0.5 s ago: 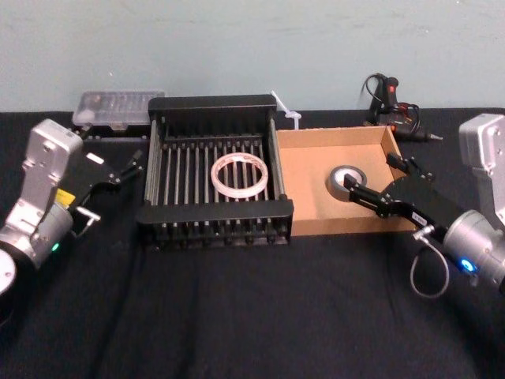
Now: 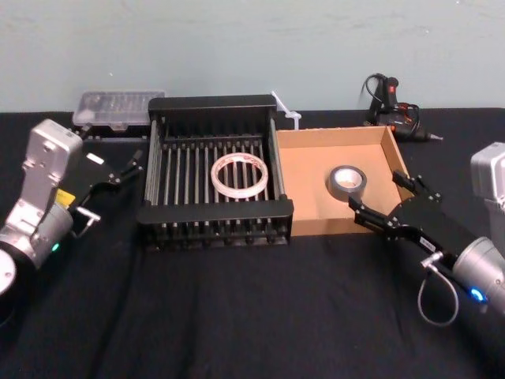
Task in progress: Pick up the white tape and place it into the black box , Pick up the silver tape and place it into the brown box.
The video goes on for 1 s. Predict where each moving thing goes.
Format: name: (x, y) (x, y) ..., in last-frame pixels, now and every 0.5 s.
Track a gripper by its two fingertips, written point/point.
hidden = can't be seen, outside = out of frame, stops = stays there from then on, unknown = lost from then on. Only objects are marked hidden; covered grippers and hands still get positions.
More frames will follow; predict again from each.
robot's right gripper: (351, 196)/(392, 175) (351, 209)/(394, 189) (344, 213)/(385, 193)

